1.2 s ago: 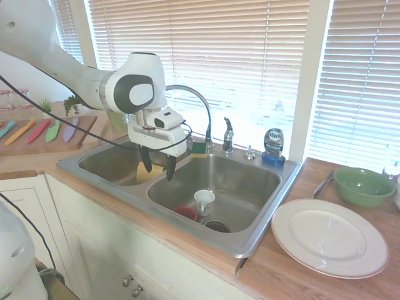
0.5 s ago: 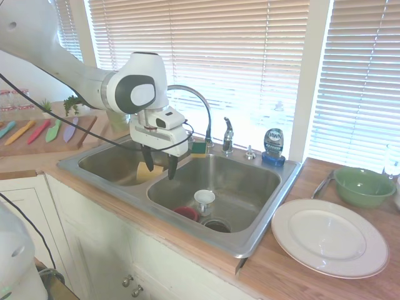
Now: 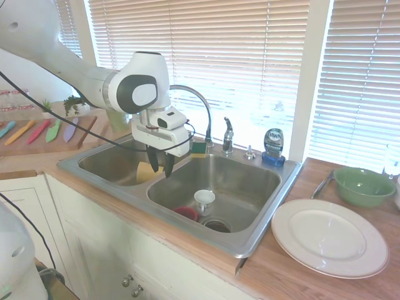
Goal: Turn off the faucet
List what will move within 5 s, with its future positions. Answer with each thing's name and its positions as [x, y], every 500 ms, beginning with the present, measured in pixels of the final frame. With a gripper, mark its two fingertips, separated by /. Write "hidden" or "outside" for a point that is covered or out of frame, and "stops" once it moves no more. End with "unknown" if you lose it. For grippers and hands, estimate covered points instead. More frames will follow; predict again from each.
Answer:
robot gripper: [156, 172]/[168, 178] [161, 174]/[164, 176] [179, 156]/[181, 157] [205, 129]/[207, 130] [221, 116]/[223, 117] [227, 120]/[229, 120] [225, 127]/[227, 127] [223, 129]/[225, 129] [207, 141]/[209, 142] [188, 156]/[189, 157] [168, 171]/[170, 172]

